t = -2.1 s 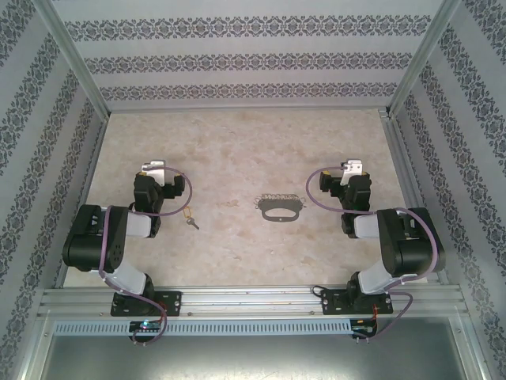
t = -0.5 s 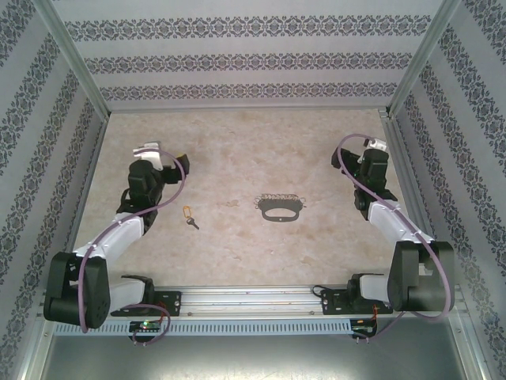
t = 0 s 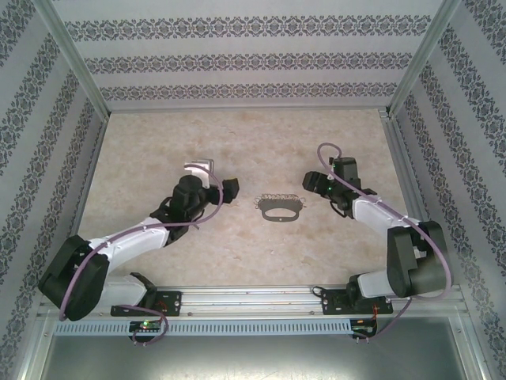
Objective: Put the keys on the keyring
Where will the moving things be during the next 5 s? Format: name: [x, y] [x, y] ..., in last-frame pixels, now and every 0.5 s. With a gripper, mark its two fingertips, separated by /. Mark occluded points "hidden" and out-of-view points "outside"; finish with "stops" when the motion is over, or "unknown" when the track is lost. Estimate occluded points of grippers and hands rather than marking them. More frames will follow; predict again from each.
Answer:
metal plate with keyrings: [280, 207] [280, 207] [274, 205] [269, 203] [263, 200] [258, 195] stops
robot's left gripper: [209, 175]/[234, 179] [213, 192]/[238, 195] [209, 191]/[235, 193] stops
robot's right gripper: [308, 179]/[326, 186] [298, 203]/[316, 208] [291, 207]/[310, 213] [283, 212]/[301, 217] [257, 208]/[276, 210] [270, 199]/[289, 199] [279, 210]/[293, 209] [271, 204]/[285, 202] [269, 197]/[282, 196] [266, 189]/[280, 188] [273, 200]/[287, 199]

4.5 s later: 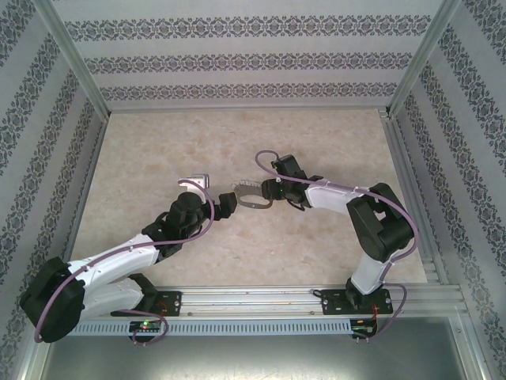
robot's right gripper: [266, 189]/[280, 188] [273, 200]/[287, 199] [269, 197]/[283, 196] [265, 191]/[278, 190] [264, 194]/[276, 192] [258, 199]/[270, 197] [263, 196]/[272, 194] [267, 195]/[270, 194] stops

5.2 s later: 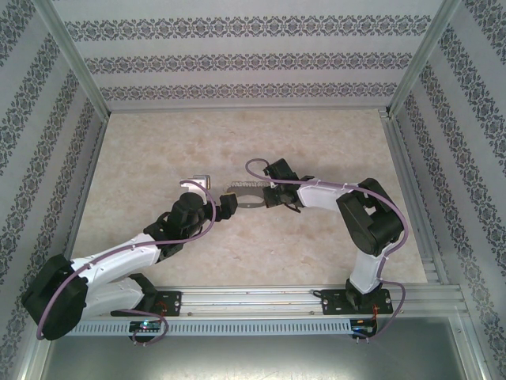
metal plate with keyrings: [248, 194] [251, 188] [244, 177] [241, 179] [239, 188] [238, 194] [240, 197] [244, 202] [249, 207] [251, 207] [259, 190]
robot's left gripper: [207, 193]/[233, 195] [207, 182]/[234, 184] [201, 151]/[228, 153] [228, 164]/[241, 169] [247, 170]/[251, 173] [251, 167]/[256, 171] [256, 171]/[259, 174] [257, 172]/[259, 175] [255, 177]/[257, 180] [256, 178]/[256, 178] [253, 174]/[253, 174]
robot's right gripper: [271, 195]/[271, 195] [271, 184]/[272, 184] [261, 167]/[262, 167] [259, 167]/[259, 166] [258, 174]/[259, 174] [257, 177]/[257, 177] [258, 179]/[258, 179] [258, 180]/[258, 180] [258, 180]/[258, 180] [259, 180]/[259, 180] [277, 168]/[288, 165]

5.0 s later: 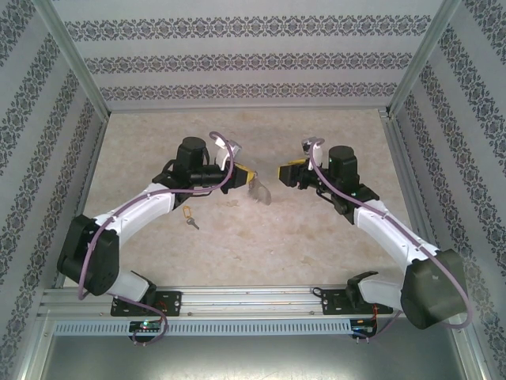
metal plate with keyrings: [259, 190] [250, 194] [249, 192] [259, 192] [262, 196] [262, 197] [262, 199] [257, 205] [261, 194] [259, 192] [254, 198]
robot's left gripper: [253, 174]/[253, 175] [246, 176]/[246, 176] [249, 174]/[249, 174] [255, 179]/[255, 179] [259, 181]/[259, 181] [260, 182]/[260, 183] [260, 184]/[260, 184] [260, 183]/[260, 183] [251, 168]/[254, 174] [251, 169]/[254, 175] [253, 177]/[255, 183]
robot's right gripper: [277, 168]/[288, 165] [269, 175]/[279, 173] [262, 180]/[274, 177] [276, 172]/[284, 168] [265, 184]/[268, 180] [264, 185]/[266, 182] [262, 186]/[263, 184] [263, 185]/[263, 185] [266, 178]/[266, 178] [263, 180]/[263, 180] [259, 183]/[259, 183]

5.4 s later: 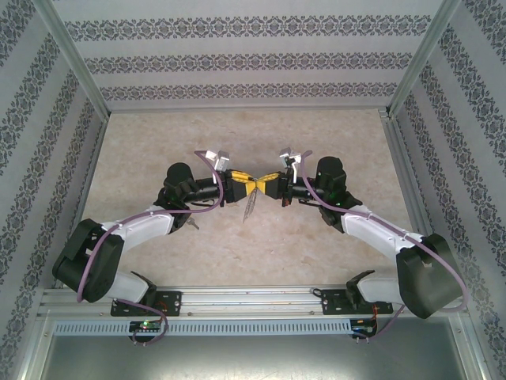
metal plate with keyrings: [251, 203] [255, 197] [253, 199] [251, 202] [245, 199] [247, 199] [250, 199] [257, 192] [255, 196] [252, 208] [255, 212]
robot's left gripper: [254, 180]/[255, 185] [255, 182]/[255, 183] [256, 183]/[256, 183] [251, 181]/[251, 181] [246, 181]/[246, 181] [248, 185]/[248, 185] [249, 183]/[249, 183] [255, 172]/[255, 172] [256, 188]/[256, 188] [254, 195]/[254, 195] [255, 197]/[255, 197]
robot's right gripper: [257, 183]/[257, 183] [257, 183]/[257, 183] [263, 181]/[268, 174] [281, 179]/[299, 173] [283, 179]/[301, 177] [279, 179]/[298, 178] [273, 176]/[293, 175] [272, 171]/[290, 170] [277, 166]/[291, 166] [271, 182]/[274, 178] [262, 191]/[264, 187]

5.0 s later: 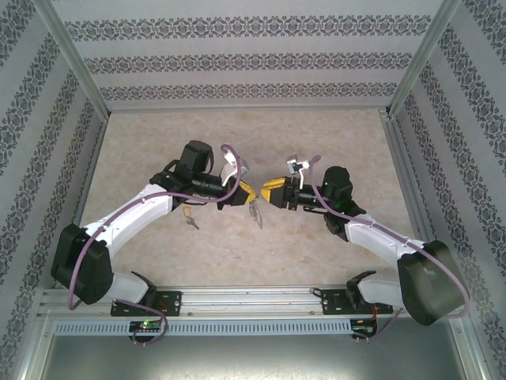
metal plate with keyrings: [255, 212] [259, 213] [256, 212] [261, 206] [263, 198] [262, 192] [263, 193] [261, 194] [259, 193] [263, 192] [263, 192]
robot's left gripper: [255, 197]/[255, 197] [256, 195]/[256, 195] [256, 193]/[256, 193] [252, 182]/[254, 187] [246, 174]/[250, 178] [251, 170]/[254, 175] [254, 167]/[256, 171] [256, 170]/[258, 173] [258, 171]/[259, 171] [260, 174]/[260, 174] [262, 174]/[262, 174]
robot's right gripper: [262, 191]/[264, 187] [258, 194]/[260, 191] [258, 193]/[258, 193] [263, 188]/[263, 188] [265, 179]/[265, 179] [264, 174]/[264, 173] [264, 172]/[264, 172] [264, 173]/[264, 173] [263, 173]/[263, 173] [273, 169]/[276, 164] [289, 170]/[302, 170]

